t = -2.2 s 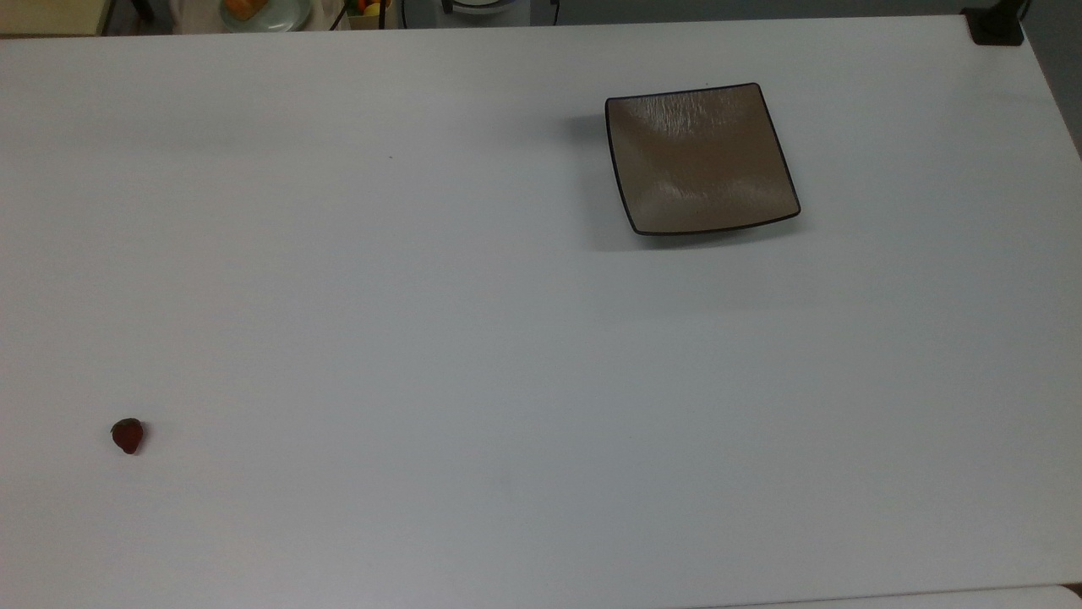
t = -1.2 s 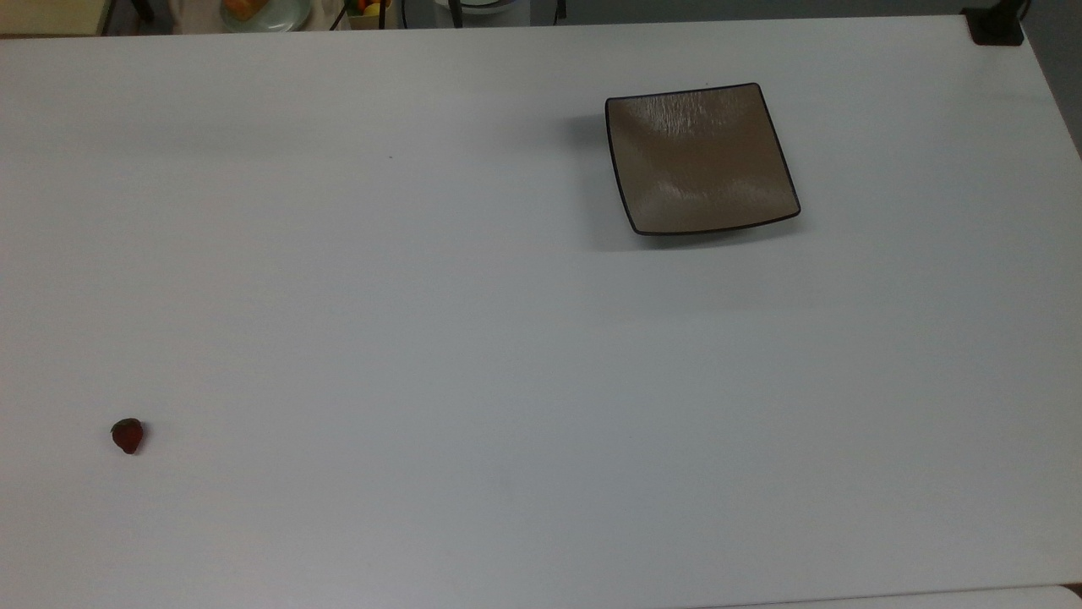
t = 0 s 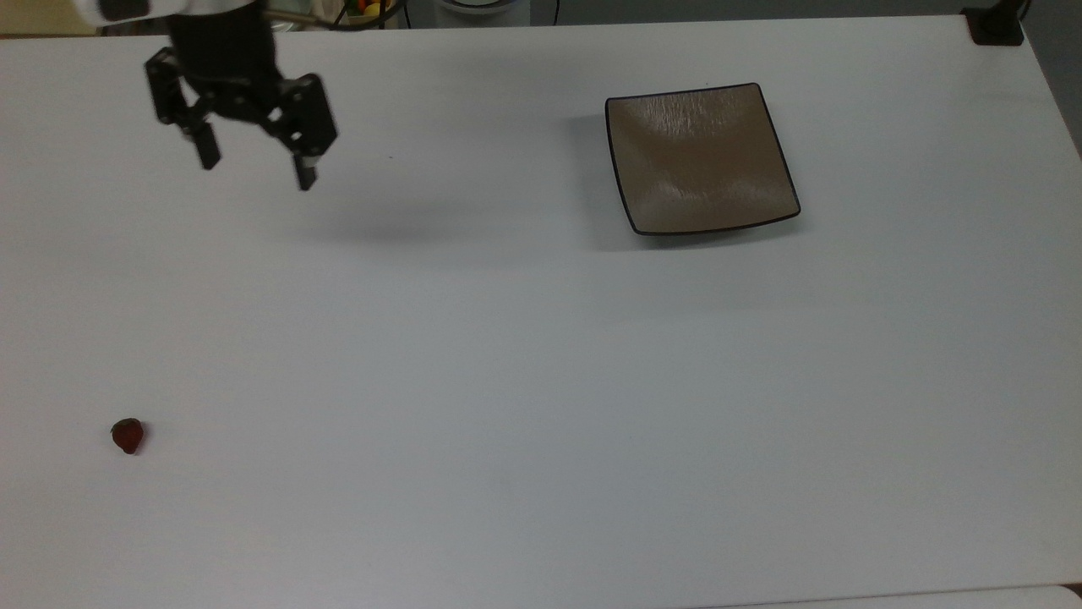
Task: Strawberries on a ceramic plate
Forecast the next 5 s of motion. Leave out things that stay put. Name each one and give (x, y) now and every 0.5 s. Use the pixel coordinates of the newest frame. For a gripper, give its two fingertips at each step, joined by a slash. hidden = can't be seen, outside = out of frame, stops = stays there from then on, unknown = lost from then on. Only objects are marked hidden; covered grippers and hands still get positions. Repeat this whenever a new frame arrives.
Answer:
red strawberry: (128, 435) (128, 435) (128, 435) (128, 435) (128, 435) (129, 435) (131, 436) (132, 436) (132, 436) (123, 434) (118, 414)
gripper: (213, 166)/(301, 185) (94, 250)/(171, 282) (60, 320)/(129, 356) (85, 385)/(153, 417) (97, 411)/(164, 442) (96, 425)/(160, 455) (111, 441)/(148, 456) (117, 445)/(141, 455) (117, 445)/(141, 455) (103, 442)/(128, 451) (100, 430)/(129, 440)

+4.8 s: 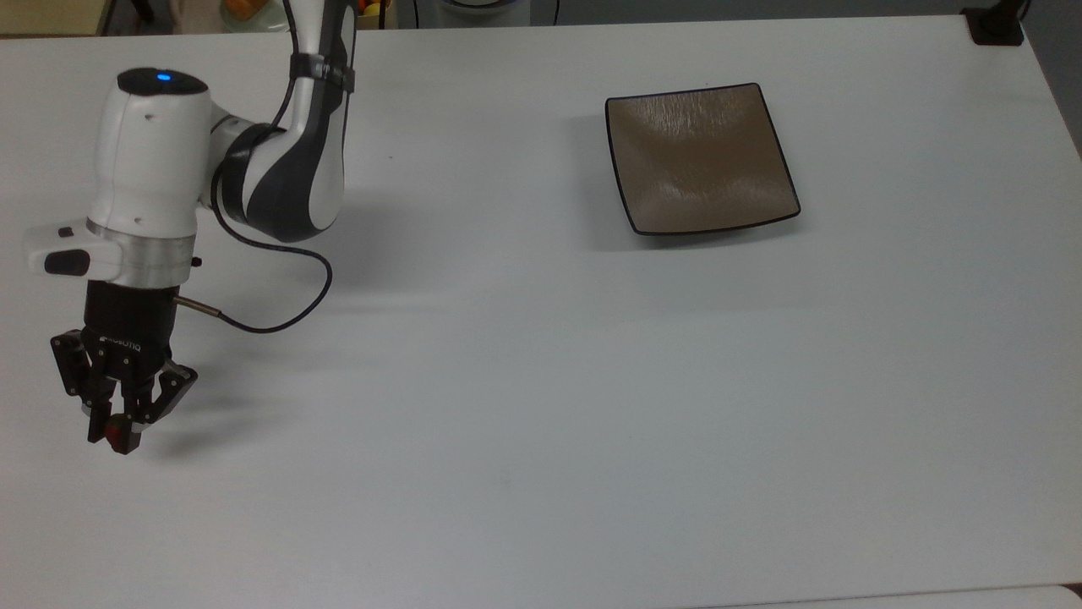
red strawberry: (115, 431) (132, 377) (230, 250) (358, 132) (466, 61) (561, 66) (655, 124) (679, 150) (688, 167) (687, 176) (690, 176)
gripper: (98, 439)/(125, 449) (109, 392)/(140, 400) (211, 265)/(244, 268) (334, 123)/(367, 119) (456, 80)/(485, 72) (549, 86)/(576, 77) (645, 142)/(670, 136) (676, 169)/(699, 165) (677, 173)/(700, 170) (664, 174)/(729, 170) (650, 143)/(727, 141)

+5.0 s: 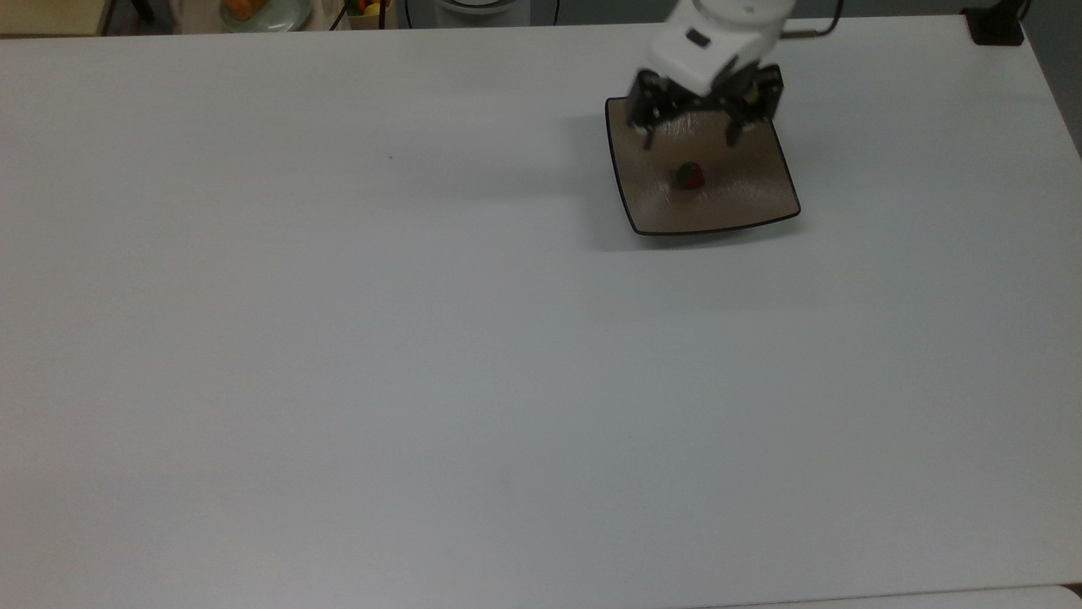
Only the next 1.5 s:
gripper: (650, 143)/(727, 141) (539, 44)/(627, 58) (442, 28)/(536, 29) (439, 40)/(532, 30)

